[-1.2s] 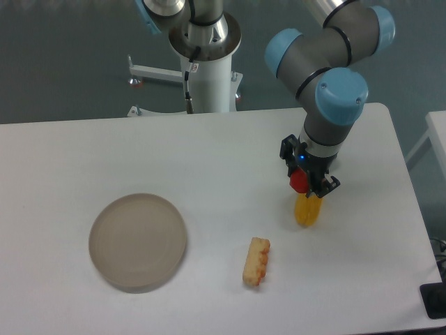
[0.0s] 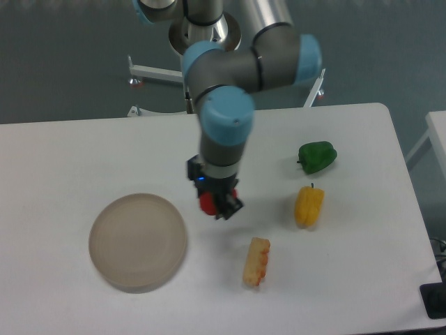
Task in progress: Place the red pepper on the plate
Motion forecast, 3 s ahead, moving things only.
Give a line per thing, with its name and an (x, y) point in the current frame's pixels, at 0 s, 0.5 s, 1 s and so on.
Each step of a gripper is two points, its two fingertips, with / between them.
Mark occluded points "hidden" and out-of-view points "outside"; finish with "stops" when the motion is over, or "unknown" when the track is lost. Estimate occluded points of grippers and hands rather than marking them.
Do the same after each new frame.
red pepper: (213, 202) (169, 218) (148, 229) (155, 233) stops
gripper: (215, 213)/(205, 202) (154, 238)/(146, 228) (144, 248)/(130, 229) (149, 259)/(127, 231) (220, 237)/(191, 210) (285, 212)/(255, 185) (313, 186)/(287, 158)

